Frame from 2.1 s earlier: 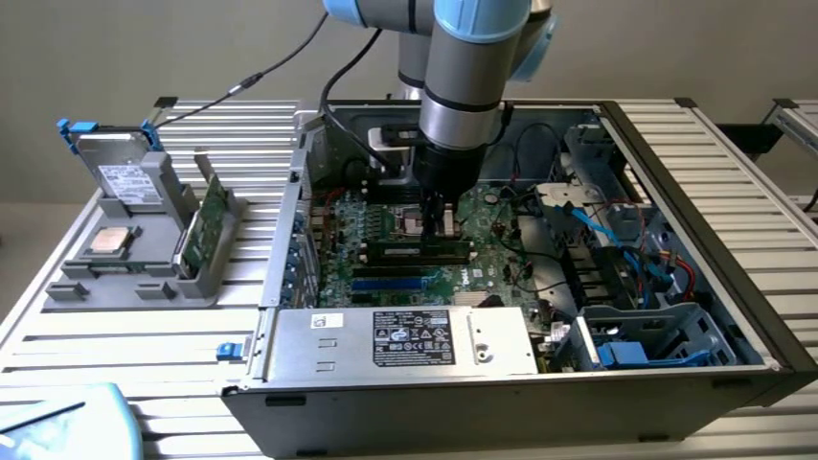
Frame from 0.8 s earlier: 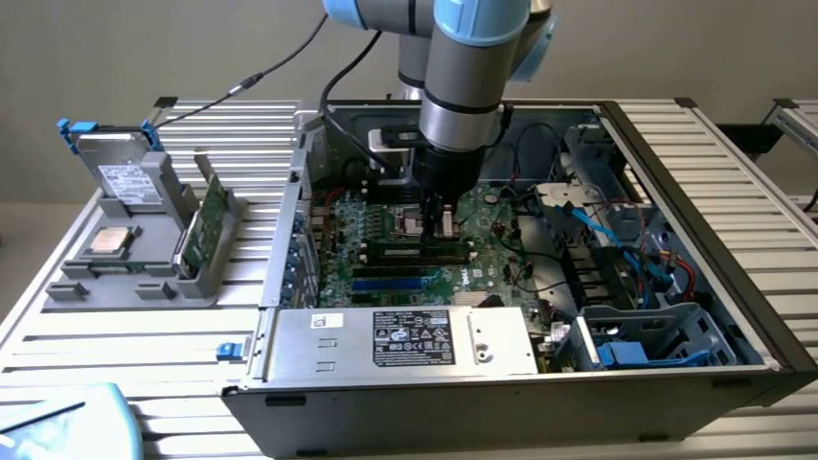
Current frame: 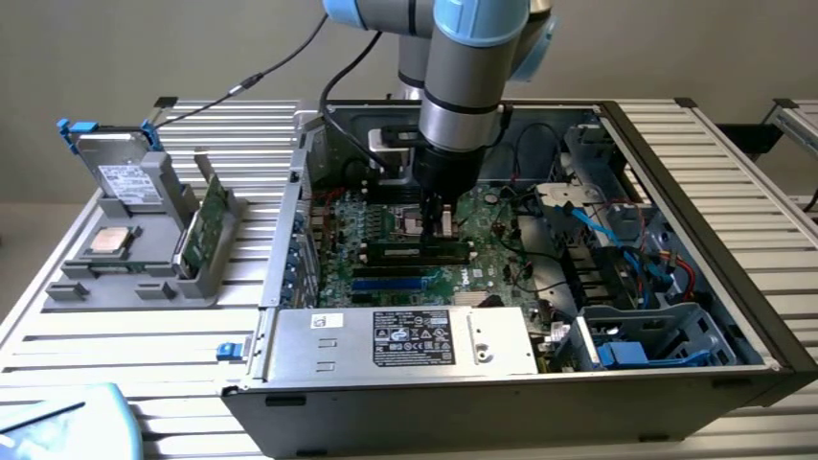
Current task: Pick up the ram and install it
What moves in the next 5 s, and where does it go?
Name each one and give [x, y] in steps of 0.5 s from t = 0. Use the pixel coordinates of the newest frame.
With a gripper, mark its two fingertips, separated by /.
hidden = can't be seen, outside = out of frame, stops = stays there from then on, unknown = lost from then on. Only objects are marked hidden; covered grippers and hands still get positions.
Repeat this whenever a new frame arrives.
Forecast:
gripper: [427, 250]/[427, 253] [427, 251]/[427, 253] [426, 251]/[427, 253] [426, 250]/[427, 254] [425, 244]/[428, 260] [425, 238]/[429, 257] [425, 227]/[428, 246] [425, 225]/[428, 244] [425, 229]/[427, 241] stops

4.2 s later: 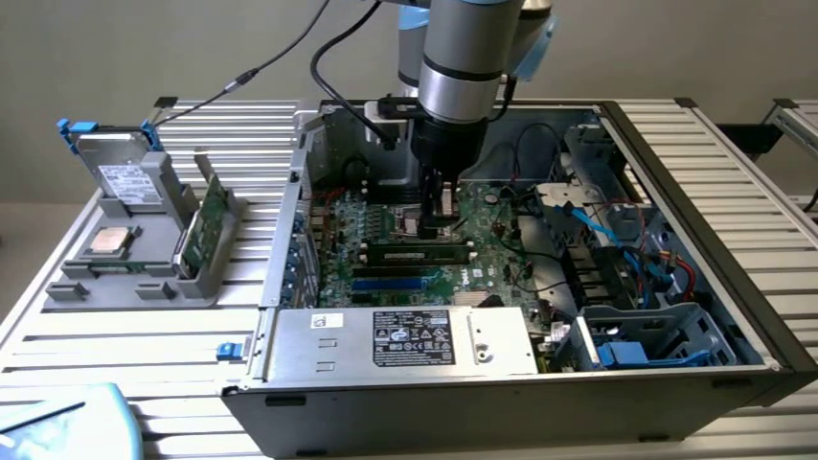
gripper: [426, 233]/[427, 238] [426, 235]/[426, 235] [426, 235]/[426, 235] [426, 235]/[426, 235] [437, 235]/[437, 235] [443, 237]/[443, 238] [443, 242]/[443, 242] stops

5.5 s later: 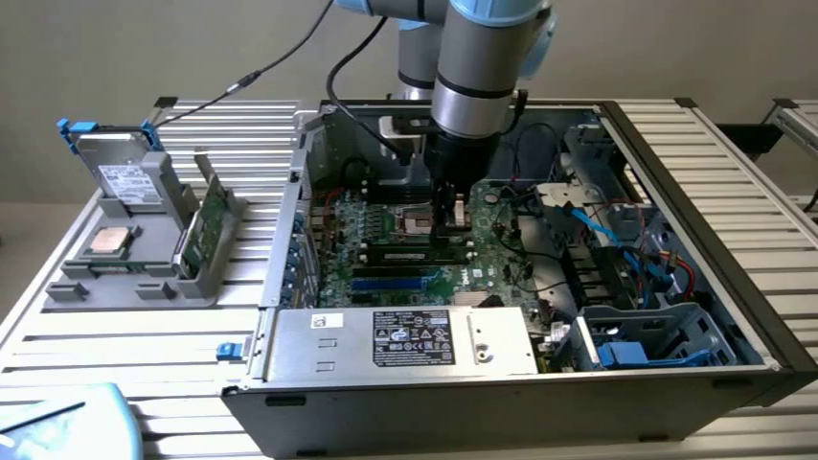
gripper: [438, 243]/[438, 244] [427, 242]/[427, 242] [420, 242]/[420, 242] [419, 245]/[419, 245] [419, 248]/[419, 248] [419, 242]/[419, 242] [420, 236]/[420, 236] stops

